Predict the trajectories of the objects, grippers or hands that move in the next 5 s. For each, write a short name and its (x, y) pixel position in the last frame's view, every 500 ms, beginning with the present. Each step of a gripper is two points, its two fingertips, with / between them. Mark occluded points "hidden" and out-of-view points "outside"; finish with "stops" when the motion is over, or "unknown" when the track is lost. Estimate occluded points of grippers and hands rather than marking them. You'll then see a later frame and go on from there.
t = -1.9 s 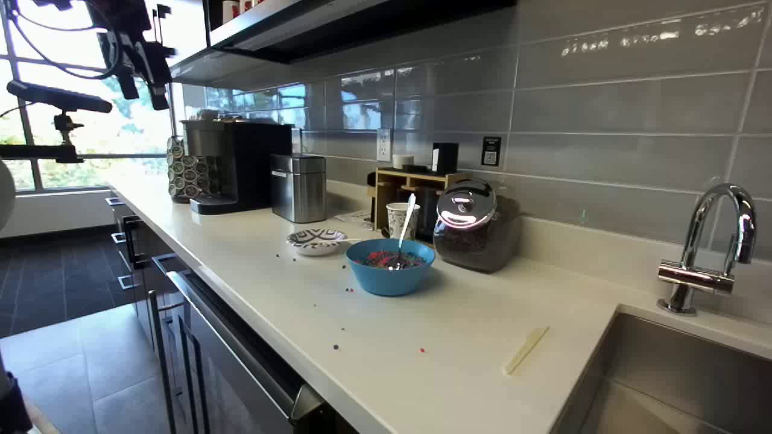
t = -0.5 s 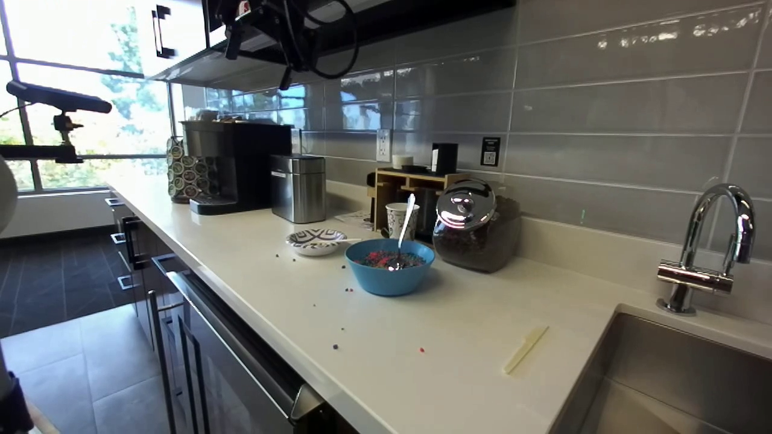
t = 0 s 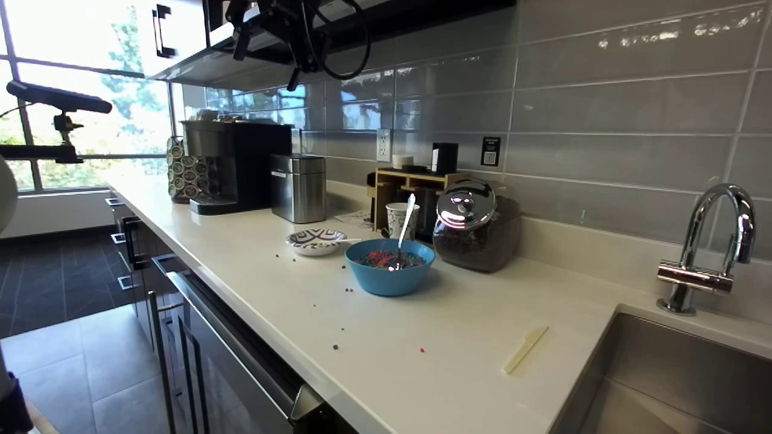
gripper: (290, 91)/(241, 62) (305, 92)/(255, 58) (328, 109)/(276, 66) (369, 119)/(324, 85) (372, 125)/(328, 95) (395, 143)/(355, 128) (422, 165)/(387, 157) (437, 193)/(404, 185) (441, 204)/(408, 195) stops

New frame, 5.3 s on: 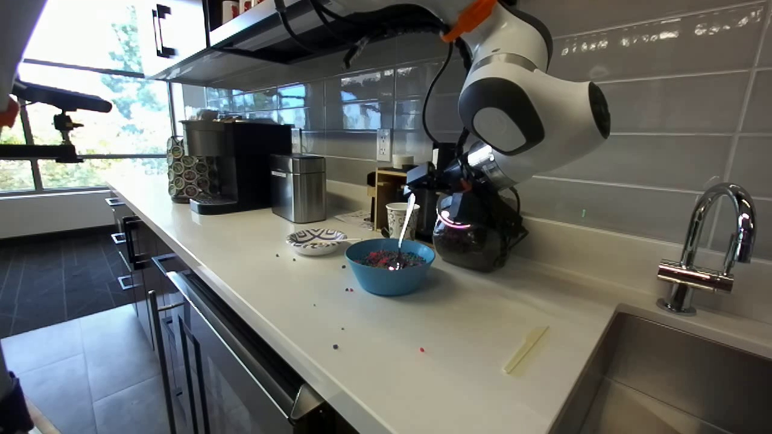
gripper: (439, 206)/(406, 194) (429, 206)/(395, 193) (421, 209)/(387, 196) (415, 210)/(387, 198) (413, 212)/(389, 202) (416, 214)/(393, 205) (419, 212)/(399, 205) (417, 213)/(401, 207) (413, 211)/(403, 207) stops

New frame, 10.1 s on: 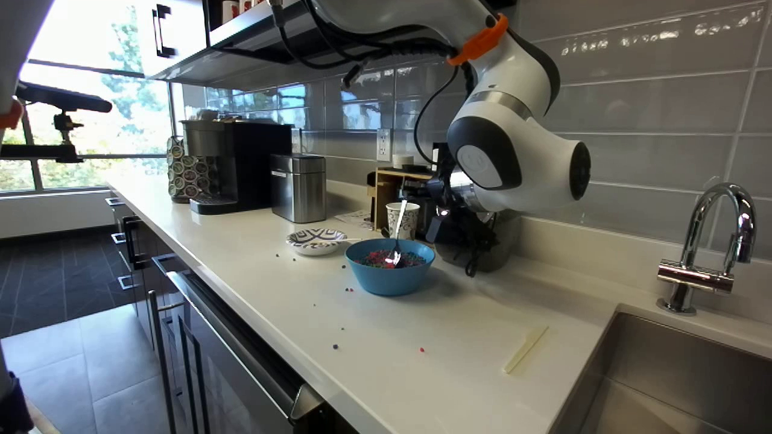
metal spoon: (398, 231) (398, 222) (403, 219) (405, 224) (407, 228) (410, 232) (413, 235) (415, 237) stops
gripper: (401, 196)/(401, 196) (399, 183)/(398, 183) (400, 176)/(400, 176) (398, 180)/(398, 180) (400, 184)/(400, 184) (407, 192)/(407, 192) (416, 197)/(416, 197) (424, 203)/(423, 203) (429, 208)/(428, 208) (430, 212)/(429, 212) (430, 216)/(430, 215)

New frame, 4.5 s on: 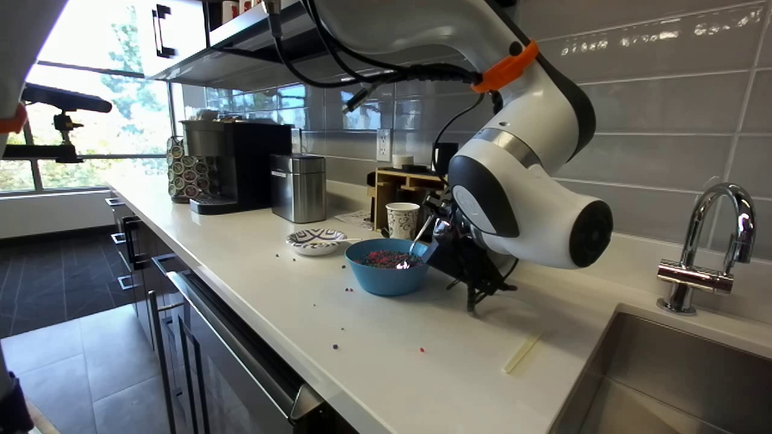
metal spoon: (416, 242) (416, 243) (416, 242) (417, 240) (419, 237) (419, 232) (415, 225) (409, 217) (401, 212) (394, 209) (387, 206)
gripper: (430, 212)/(429, 212) (430, 216)/(430, 215) (432, 215)/(431, 214) (440, 210)/(440, 209) (448, 207)/(448, 207) (454, 204)/(453, 204) (454, 201)/(453, 200) (455, 195)/(455, 195) (451, 193)/(451, 193) (451, 190)/(451, 189) (443, 187)/(443, 187)

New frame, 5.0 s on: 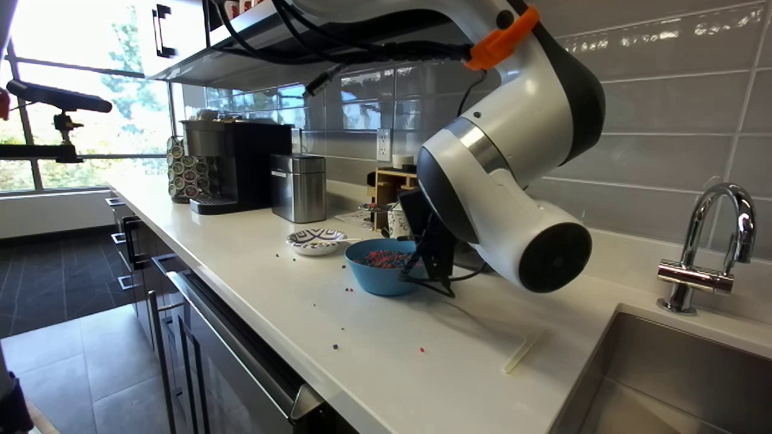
gripper: (443, 187)/(443, 187) (443, 188)/(443, 187) (444, 188)/(444, 188) (433, 182)/(433, 181) (412, 179)/(411, 178) (401, 172)/(400, 171) (392, 172)/(392, 171) (389, 183)/(389, 183) (389, 186)/(389, 186) (385, 186)/(385, 186) (384, 189)/(384, 189)

